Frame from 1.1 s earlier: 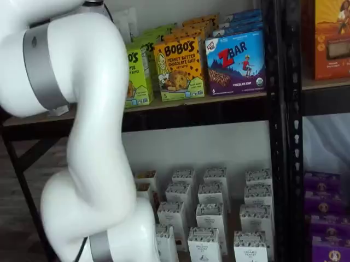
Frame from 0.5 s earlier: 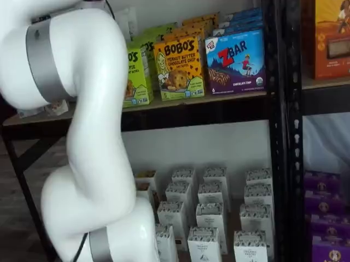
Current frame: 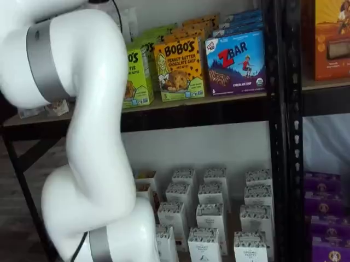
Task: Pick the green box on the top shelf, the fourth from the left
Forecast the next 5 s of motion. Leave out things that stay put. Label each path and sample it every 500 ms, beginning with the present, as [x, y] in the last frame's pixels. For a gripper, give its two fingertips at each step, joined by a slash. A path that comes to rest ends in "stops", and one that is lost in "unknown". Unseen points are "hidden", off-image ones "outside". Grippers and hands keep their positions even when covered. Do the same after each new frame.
robot gripper: [106, 71]/[110, 67] [112, 69]/[116, 64] [119, 67]/[123, 62] [124, 66]/[129, 62] [128, 67]/[132, 64] [129, 70]/[133, 66] [128, 70]/[133, 66] [128, 69]/[132, 66] stops

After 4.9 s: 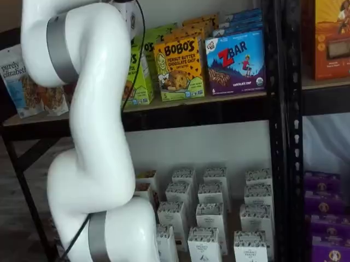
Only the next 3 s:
green Bobo's apple pie box: [129, 76] [127, 77] [126, 77] [121, 78] [121, 82] [120, 87] [119, 90]
robot gripper: [127, 67]/[131, 64] [125, 68]/[129, 65] [124, 68]/[127, 65] [120, 68]/[124, 65] [119, 72]/[123, 69] [119, 77]/[123, 73] [119, 79]/[123, 75]

